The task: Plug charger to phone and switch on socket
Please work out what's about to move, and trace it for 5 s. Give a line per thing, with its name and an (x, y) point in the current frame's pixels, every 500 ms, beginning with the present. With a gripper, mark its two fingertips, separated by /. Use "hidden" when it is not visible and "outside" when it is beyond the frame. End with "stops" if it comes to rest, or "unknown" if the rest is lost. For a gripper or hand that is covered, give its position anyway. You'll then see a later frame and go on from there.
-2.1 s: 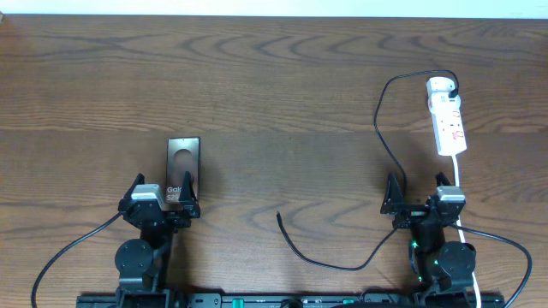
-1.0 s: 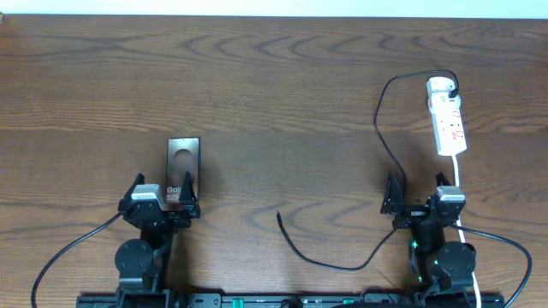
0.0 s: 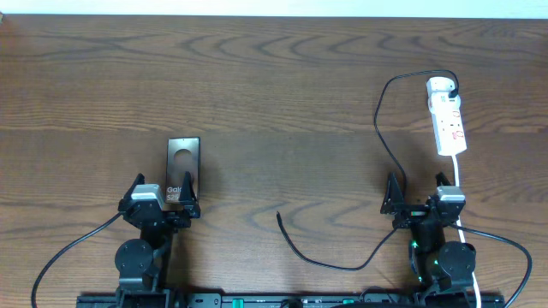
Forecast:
robot's left gripper: (147, 176)/(188, 175) (147, 176)/(188, 174) (142, 159)/(187, 161) (142, 99)/(188, 95) (153, 108)/(198, 104) (157, 142)/(199, 138) (166, 155)/(205, 151) (164, 159)/(202, 155) (164, 158)/(202, 155) (165, 161)/(203, 157) (167, 168)/(204, 164)

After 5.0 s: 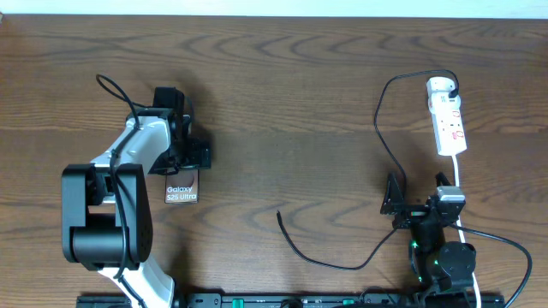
Galaxy smartphone: (182, 170) (182, 170) (182, 170) (182, 170) (182, 170) (182, 170) (182, 170) (182, 170) (188, 156) (200, 131) (209, 120)
robot's left gripper: (167, 168)/(204, 165) (167, 168)/(205, 165) (167, 174)/(205, 172) (167, 174)/(205, 175) (168, 174)/(204, 175) (172, 173)/(199, 174) (172, 173)/(199, 174) (172, 173)/(199, 174) (176, 170)/(203, 171) (195, 137)/(219, 127) (212, 133)/(210, 102)

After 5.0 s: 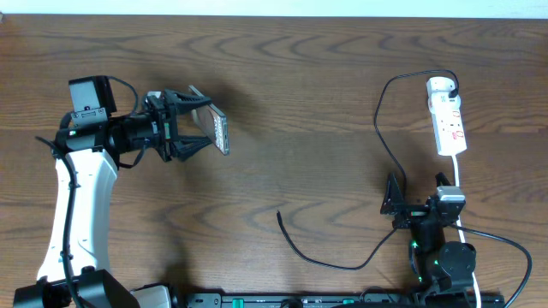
Galaxy smartphone: (209, 120) (202, 124) (194, 128) (188, 132) (187, 132) (185, 133) (186, 135) (195, 138) (202, 141) (210, 144) (211, 145)
robot's left gripper: (212, 133)/(210, 102) (216, 134)/(211, 100) (203, 139)/(205, 108) (192, 144)/(197, 114) (191, 143)/(196, 113) (187, 144)/(192, 114) (188, 148)/(194, 118) (198, 151)/(202, 120) (204, 155)/(208, 124) (212, 157)/(216, 127) (212, 157)/(216, 127)
robot's right gripper: (393, 174)/(437, 175) (393, 174)/(437, 175) (393, 174)/(437, 175) (392, 172)/(437, 170) (362, 131)/(404, 106) (305, 96)/(312, 75) (246, 116)/(253, 120) (218, 142)/(227, 138) (217, 148)/(226, 144) (218, 145)/(226, 142) (214, 148)/(219, 146)

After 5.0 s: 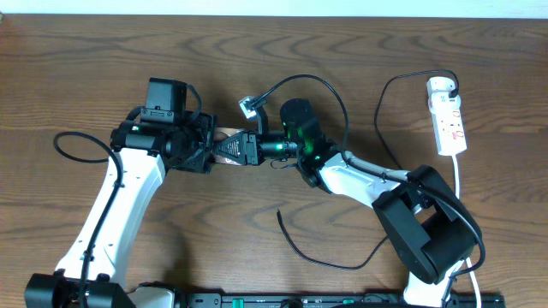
Galaxy smartphone: (211, 145) (211, 145) (211, 145) (241, 109) (272, 70) (264, 68) (240, 89) (225, 104) (223, 103) (220, 102) (195, 101)
robot's left gripper: (212, 157)/(216, 127) (212, 157)/(216, 127) (211, 161)/(217, 123) (220, 130)/(234, 96) (225, 91)/(242, 66) (226, 98)/(231, 76) (211, 94)/(212, 70) (204, 88)/(204, 74) (202, 84)/(202, 82) (200, 82)/(200, 81) (165, 73)/(164, 72)
robot's right gripper: (214, 148)/(219, 146) (216, 146)/(218, 146) (219, 145)/(219, 145) (254, 114)/(254, 114) (292, 69)/(292, 70) (275, 73)/(275, 73) (244, 98)/(244, 98) (233, 109)/(233, 109) (232, 107)/(232, 107) (230, 94)/(232, 108) (257, 97)/(267, 108)

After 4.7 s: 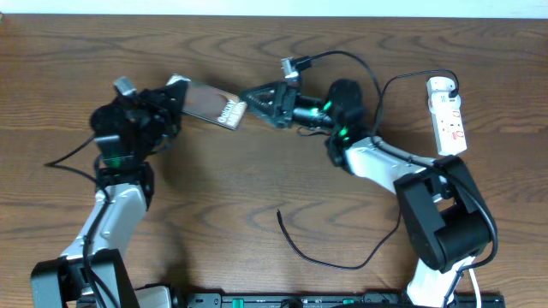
Galaxy smartphone: (205, 102) (185, 101) (142, 115) (137, 117) (135, 118) (135, 118) (135, 118) (137, 121) (155, 128) (161, 132) (161, 133)
black charger cable: (402, 175) (402, 175) (402, 175) (402, 175) (402, 175) (405, 175) (407, 173) (389, 164) (375, 163) (368, 163) (365, 165)
robot's left gripper: (182, 83)/(182, 82) (162, 76)/(161, 75) (118, 92)/(117, 91) (109, 95)/(109, 94) (110, 95)/(109, 94) (110, 95)/(109, 94) (110, 95)/(109, 94) (113, 97)/(112, 96) (140, 100)/(139, 100) (144, 103)/(143, 103) (144, 103)/(144, 103)
robot's right gripper: (244, 94)/(249, 105) (266, 110)/(282, 123) (270, 155)/(303, 151) (267, 217)/(299, 205) (278, 220)/(296, 214) (284, 219)/(288, 218) (286, 214)/(286, 214) (244, 160)/(244, 160) (226, 177)/(226, 177) (219, 182)/(219, 182) (217, 187)/(217, 187)

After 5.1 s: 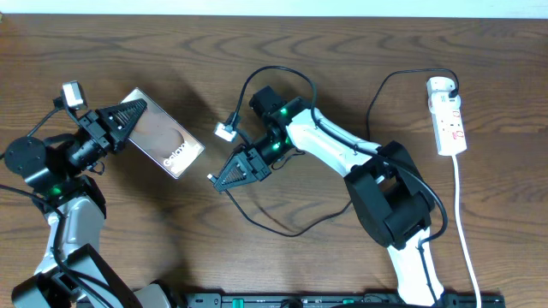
Galaxy smartphone: (161, 133) (167, 133) (170, 133) stops
robot's left gripper: (144, 103)/(144, 103) (146, 103)/(146, 103) (154, 103)/(154, 103) (154, 103)/(154, 103) (155, 104)/(155, 104) (156, 105)/(156, 105) (159, 106)/(159, 106) (163, 105)/(163, 105) (160, 102)/(160, 102) (168, 108)/(168, 108) (160, 106)/(160, 105)
robot's right gripper: (216, 187)/(216, 187) (214, 186)/(214, 186) (206, 189)/(206, 189) (206, 187)/(206, 187) (209, 182)/(209, 182) (208, 182)/(208, 182) (208, 181)/(208, 181) (208, 181)/(208, 181) (205, 177)/(205, 177) (208, 181)/(200, 170) (231, 145)/(231, 135)

